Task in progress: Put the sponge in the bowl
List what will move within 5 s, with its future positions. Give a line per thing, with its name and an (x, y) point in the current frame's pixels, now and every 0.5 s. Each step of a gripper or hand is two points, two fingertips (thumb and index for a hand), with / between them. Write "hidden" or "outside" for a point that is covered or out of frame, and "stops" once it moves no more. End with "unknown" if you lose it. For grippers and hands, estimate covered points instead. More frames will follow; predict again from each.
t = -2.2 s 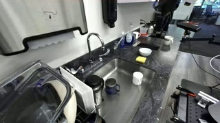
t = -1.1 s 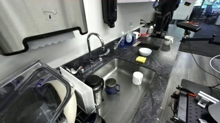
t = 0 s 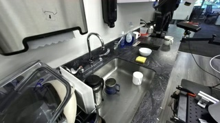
gripper: (164, 31)/(158, 37) (164, 31)/(158, 37) (164, 31)/(158, 37) (164, 31)/(158, 37) (164, 31)/(158, 37) (165, 30)/(160, 36) (158, 36)/(157, 41) (153, 41)/(156, 46) (151, 42)/(157, 48) (148, 44)/(154, 50) (144, 49)/(148, 55)

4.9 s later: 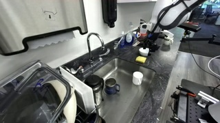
yellow sponge: (141, 60) (141, 60) (141, 60) (141, 60) (141, 60) (141, 60) (141, 60) (140, 59) (141, 59) (142, 55) (143, 49)
gripper: (144, 49)/(149, 55) (144, 53)/(147, 59) (144, 57)/(147, 63) (141, 57)/(143, 63) (141, 56)/(143, 63) (142, 57)/(144, 63) (142, 58)/(143, 63) (143, 60)/(143, 61) (143, 60)/(143, 61) (144, 56)/(144, 56) (144, 50)/(144, 50)

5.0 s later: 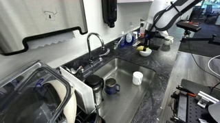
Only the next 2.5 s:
yellow sponge: (143, 49) (146, 46) (146, 49) stops
human hand on the left: outside outside (184, 11)/(184, 12) (192, 11)/(193, 13) (204, 12)/(205, 14) (217, 13)/(217, 15)
gripper: (144, 50)/(144, 50) (147, 45)/(147, 45) (147, 49)/(147, 50) (146, 50)/(146, 50) (146, 50)/(145, 52) (145, 48)/(143, 52)

